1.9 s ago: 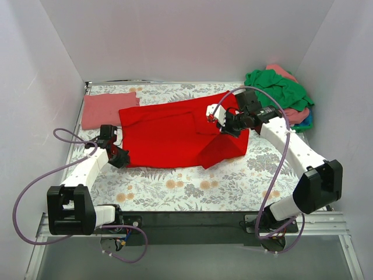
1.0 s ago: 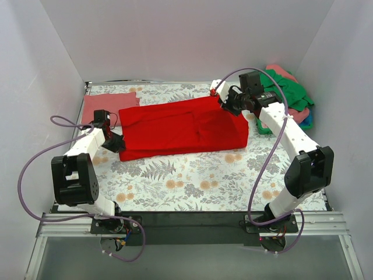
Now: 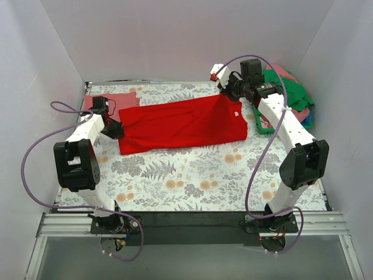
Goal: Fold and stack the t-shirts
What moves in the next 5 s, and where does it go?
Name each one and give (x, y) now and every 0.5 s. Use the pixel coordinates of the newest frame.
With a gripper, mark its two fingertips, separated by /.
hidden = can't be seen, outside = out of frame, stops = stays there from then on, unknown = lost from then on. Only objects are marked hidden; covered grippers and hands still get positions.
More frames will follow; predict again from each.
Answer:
red t-shirt: (188, 124) (188, 122) (186, 123) (189, 128) (190, 131) (190, 132) (191, 133) stops
robot's left gripper: (122, 136)/(123, 135) (121, 131)/(122, 130) (125, 145)/(125, 144) (127, 153)/(128, 152) stops
robot's right gripper: (223, 93)/(223, 93) (223, 88)/(223, 88) (231, 141)/(231, 141) (238, 183)/(237, 174) (225, 162)/(227, 155) (223, 160)/(224, 159) (217, 162)/(217, 162) (217, 196)/(214, 188) (239, 198)/(235, 189) (235, 192)/(234, 189) (235, 193)/(233, 187)

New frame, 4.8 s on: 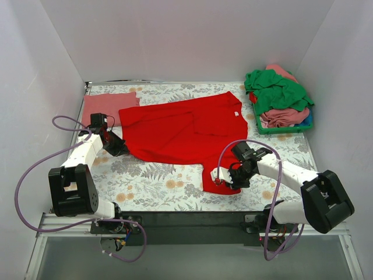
red t-shirt: (191, 135) (191, 135) (191, 135) (190, 135) (187, 132) (185, 128) (185, 125) (186, 124) stops
robot's left gripper: (128, 152)/(129, 151) (128, 152)/(129, 151) (128, 152)/(129, 151) (128, 152)/(129, 151) (128, 151)/(129, 150) (126, 147)/(127, 145) (125, 147)/(126, 146) (125, 140)/(126, 138) (125, 134)/(126, 133) (126, 132)/(126, 131) (126, 130)/(126, 129)
robot's right gripper: (234, 190)/(234, 190) (239, 194)/(236, 185) (238, 192)/(237, 187) (236, 182)/(236, 182) (232, 143)/(232, 143) (229, 120)/(229, 120) (227, 104)/(227, 104) (226, 95)/(226, 95) (227, 91)/(227, 91) stops

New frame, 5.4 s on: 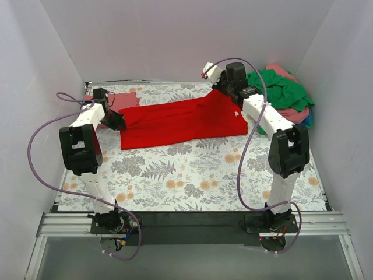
robot's left gripper: (125, 129)/(125, 128) (124, 129)/(125, 128) (124, 132)/(124, 131) (122, 130)/(122, 129) (122, 134)/(122, 133) (121, 135)/(123, 133) (114, 129)/(125, 118) (127, 162)/(139, 150) (125, 157)/(132, 147) (126, 151)/(127, 150) (130, 159)/(130, 157)
robot's right gripper: (224, 84)/(224, 84) (222, 84)/(222, 84) (219, 84)/(219, 84) (215, 85)/(215, 85) (215, 85)/(215, 85) (211, 88)/(212, 86) (211, 100)/(218, 90) (230, 143)/(233, 130) (229, 141)/(232, 129) (227, 136)/(228, 130) (229, 134)/(229, 134)

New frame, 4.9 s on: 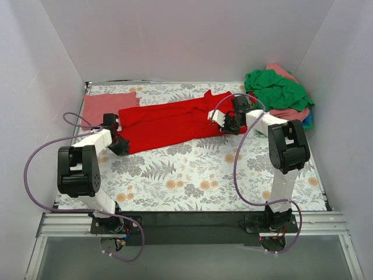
red t-shirt: (185, 121) (189, 136) (191, 142) (194, 146) (195, 149) stops
robot's left gripper: (127, 153)/(128, 152) (138, 166)/(139, 165) (150, 180)/(154, 175) (143, 166)/(151, 159) (140, 142)/(149, 136) stops
robot's right gripper: (227, 133)/(227, 132) (237, 145)/(237, 145) (243, 155)/(244, 152) (227, 141)/(227, 134) (209, 134)/(210, 128) (214, 134)/(215, 130) (210, 130)/(210, 130) (205, 130)/(205, 130) (205, 131)/(207, 126) (224, 109)/(228, 106) (219, 116)/(222, 114)

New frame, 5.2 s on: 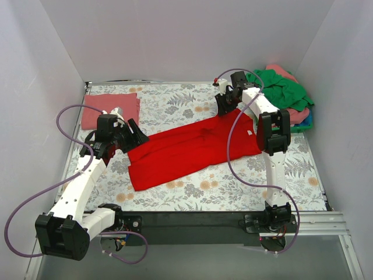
robot's left gripper: (139, 144)/(149, 139) (139, 144)/(149, 139) (139, 144)/(149, 139) (139, 145)/(149, 139) (139, 145)/(149, 140) (139, 145)/(149, 140) (150, 143)/(158, 138) (186, 139)/(191, 134) (202, 133)/(206, 128) (204, 133)/(207, 128) (206, 130)/(209, 125)
robot's right gripper: (219, 115)/(222, 113) (219, 115)/(222, 113) (221, 115)/(221, 115) (226, 110)/(226, 110) (228, 107)/(228, 107) stops

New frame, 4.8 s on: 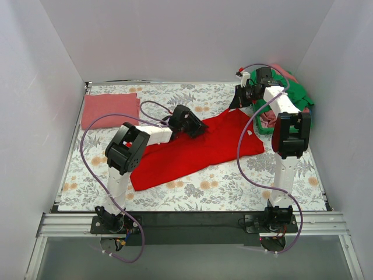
robot's left gripper: (204, 131)/(208, 127) (206, 132)/(209, 128) (208, 131)/(210, 129) (207, 130)/(207, 129) (203, 128)/(203, 127) (203, 130)/(203, 129) (204, 131)/(205, 130) (205, 132)/(205, 132) (204, 138)/(206, 136) (199, 134)/(204, 131) (197, 115)/(204, 117)
robot's right gripper: (230, 108)/(230, 108) (230, 108)/(230, 108) (229, 108)/(229, 108) (230, 108)/(230, 108) (229, 113)/(229, 113) (232, 115)/(232, 115) (233, 118)/(233, 118) (235, 123)/(235, 123) (237, 122)/(237, 122) (239, 119)/(242, 117) (237, 132)/(239, 128)

